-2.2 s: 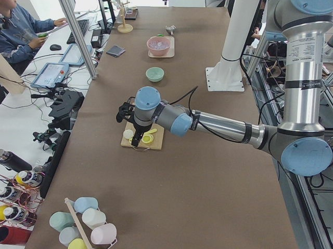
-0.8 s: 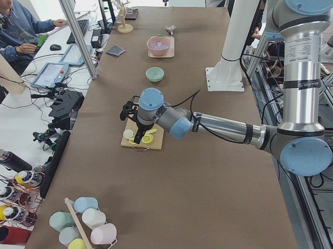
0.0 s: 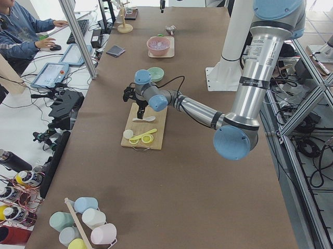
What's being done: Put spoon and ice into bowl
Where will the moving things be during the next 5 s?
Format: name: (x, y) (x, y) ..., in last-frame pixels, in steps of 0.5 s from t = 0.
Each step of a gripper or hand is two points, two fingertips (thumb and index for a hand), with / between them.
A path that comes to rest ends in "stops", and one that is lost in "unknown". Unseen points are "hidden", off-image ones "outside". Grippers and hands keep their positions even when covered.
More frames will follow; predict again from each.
white spoon: (145, 119) (145, 119) (145, 119) (145, 119) (146, 108) (147, 92) (148, 75) (148, 68) (149, 71) (151, 74) (151, 74)
left gripper: (139, 119)/(140, 117) (141, 121)/(141, 118) (141, 122)/(142, 119) (141, 121)/(141, 119) (141, 110)/(141, 108) (143, 93)/(143, 91) (145, 76)/(145, 75) (145, 70)/(145, 68) (144, 70)/(144, 69) (142, 70)/(142, 68) (140, 70)/(140, 68)
right gripper: (162, 13)/(162, 12) (159, 17)/(159, 16) (157, 20)/(157, 19) (157, 23)/(157, 22) (157, 26)/(157, 25) (157, 30)/(157, 29) (157, 34)/(157, 33) (157, 37)/(157, 36) (158, 40)/(158, 39) (158, 42)/(158, 41) (158, 43)/(158, 42)
hand on the left: (51, 39)/(56, 39) (38, 35)/(42, 36) (28, 35)/(32, 38) (25, 44)/(28, 48) (20, 44)/(24, 49) (16, 39)/(21, 44) (11, 34)/(17, 38) (10, 33)/(18, 37) (10, 34)/(16, 36) (7, 30)/(12, 31) (8, 19)/(12, 19)
hand on the right: (63, 25)/(68, 23) (59, 24)/(63, 23) (52, 26)/(56, 26) (41, 37)/(44, 38) (36, 41)/(38, 42) (33, 40)/(36, 42) (30, 39)/(33, 42) (27, 40)/(30, 43) (24, 39)/(27, 42) (22, 33)/(25, 36) (21, 22)/(25, 22)

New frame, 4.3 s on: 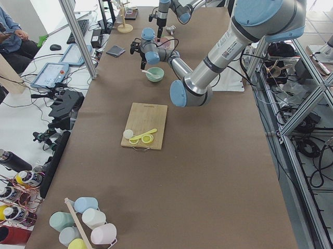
small clear ice cube: (158, 45) (158, 45) (158, 45) (158, 46) (157, 54) (156, 61) (155, 68) (155, 72) (156, 76) stops
left gripper: (143, 70)/(143, 68) (141, 70)/(141, 68) (139, 70)/(139, 68) (136, 72)/(136, 70) (131, 84)/(131, 81) (126, 95)/(126, 93) (122, 107)/(122, 104) (124, 120)/(125, 117) (128, 133)/(129, 130) (138, 147)/(139, 144) (139, 155)/(139, 153)
right gripper: (158, 42)/(158, 41) (158, 43)/(158, 42) (158, 44)/(158, 42) (157, 46)/(157, 45) (157, 53)/(157, 52) (156, 61)/(156, 60) (155, 65)/(155, 63) (152, 42)/(152, 40) (151, 21)/(151, 20) (152, 11)/(152, 10) (153, 10)/(153, 9)
hand on the left: (6, 34)/(11, 35) (8, 23)/(12, 23) (9, 11)/(13, 11) (10, 2)/(13, 1) outside outside outside outside outside outside outside
hand on the right: (22, 37)/(25, 40) (21, 26)/(25, 27) (20, 14)/(25, 14) (20, 5)/(25, 3) outside outside outside outside outside outside outside

